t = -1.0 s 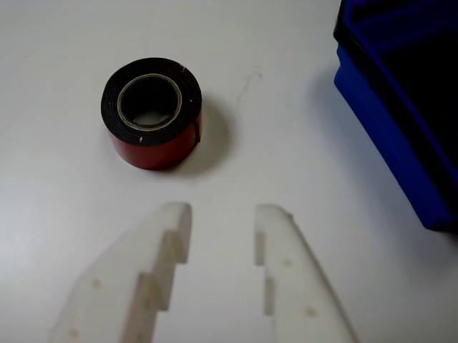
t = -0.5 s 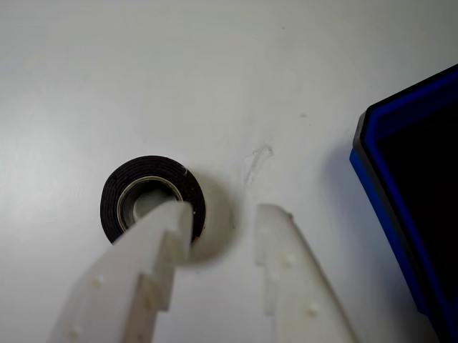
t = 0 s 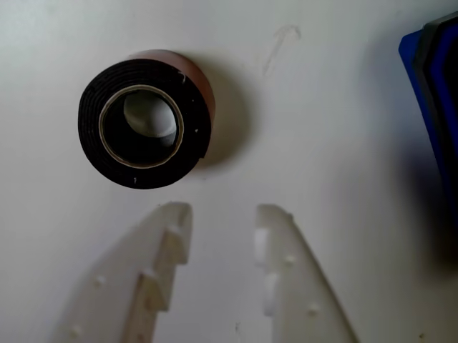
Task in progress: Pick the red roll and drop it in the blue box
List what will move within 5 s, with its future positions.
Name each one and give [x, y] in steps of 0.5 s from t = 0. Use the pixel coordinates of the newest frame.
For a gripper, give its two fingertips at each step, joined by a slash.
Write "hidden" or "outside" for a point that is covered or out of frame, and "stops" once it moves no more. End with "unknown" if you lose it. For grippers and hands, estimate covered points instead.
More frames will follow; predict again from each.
red tape roll: [146, 119] [135, 145] [122, 146] [112, 153] [93, 182] [74, 210] [95, 217] [126, 219] [132, 219] stops
white gripper: [182, 204]/[266, 206] [126, 199]/[266, 206] [106, 198]/[266, 207] [74, 198]/[266, 206] [74, 199]/[266, 206] [73, 199]/[266, 206] [111, 201]/[266, 207] [159, 204]/[267, 208] [169, 204]/[267, 208] stops

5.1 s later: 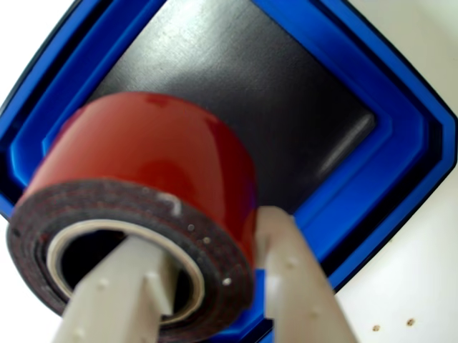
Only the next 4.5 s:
red tape roll: [132, 219] [132, 219] [136, 210] [142, 182] [217, 112] [388, 41] hidden hidden hidden hidden
white gripper: [170, 204]/[266, 207] [170, 204]/[266, 208] [171, 204]/[266, 208] [179, 206]/[266, 207] [179, 206]/[266, 207] [180, 205]/[268, 207] [180, 205]/[267, 207] [177, 204]/[265, 206] [186, 204]/[265, 206] [194, 205]/[265, 206]

